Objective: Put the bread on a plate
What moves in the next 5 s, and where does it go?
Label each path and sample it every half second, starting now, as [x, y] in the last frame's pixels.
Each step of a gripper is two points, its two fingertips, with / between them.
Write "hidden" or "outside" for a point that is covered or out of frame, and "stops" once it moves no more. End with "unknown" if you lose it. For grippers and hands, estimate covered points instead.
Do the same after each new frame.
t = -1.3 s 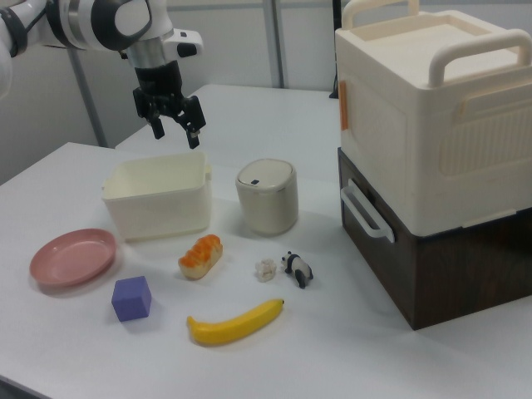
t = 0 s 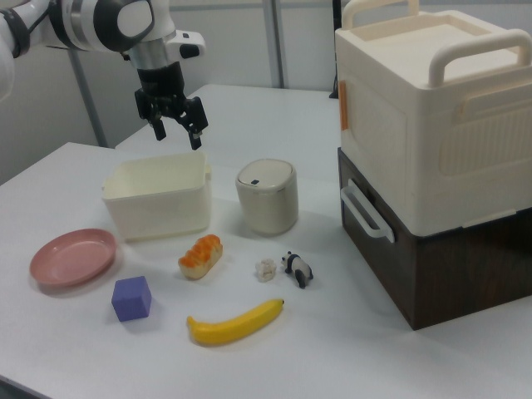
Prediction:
gripper: [197, 149]/[165, 141] [197, 149]/[165, 141] [197, 149]/[165, 141] [197, 149]/[165, 142] [199, 168]/[166, 161] [211, 209]/[179, 203] [215, 234]/[184, 231] [215, 253]/[184, 249] [220, 258]/[189, 254] [212, 261]/[198, 259] [210, 255]/[202, 254]

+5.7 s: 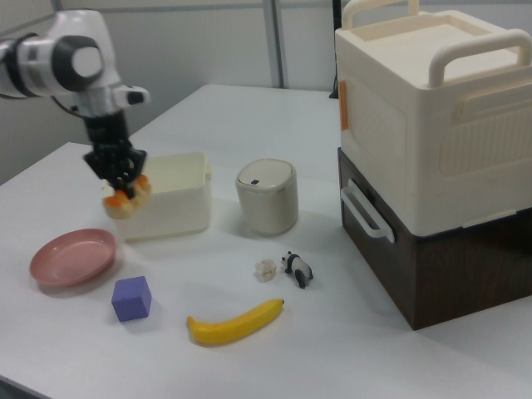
bread loaf: [127, 197] [92, 206] [67, 217] [74, 237] [82, 253] [92, 252] stops
gripper: [130, 198]/[121, 198] [93, 200]/[84, 201] [70, 220]/[61, 221] [69, 235]/[58, 237] [78, 218]/[40, 225] [97, 195]/[60, 199] [167, 161]/[132, 160] [199, 156]/[165, 153] [194, 153]/[161, 145] [194, 160]/[162, 150] [201, 155]/[169, 147]

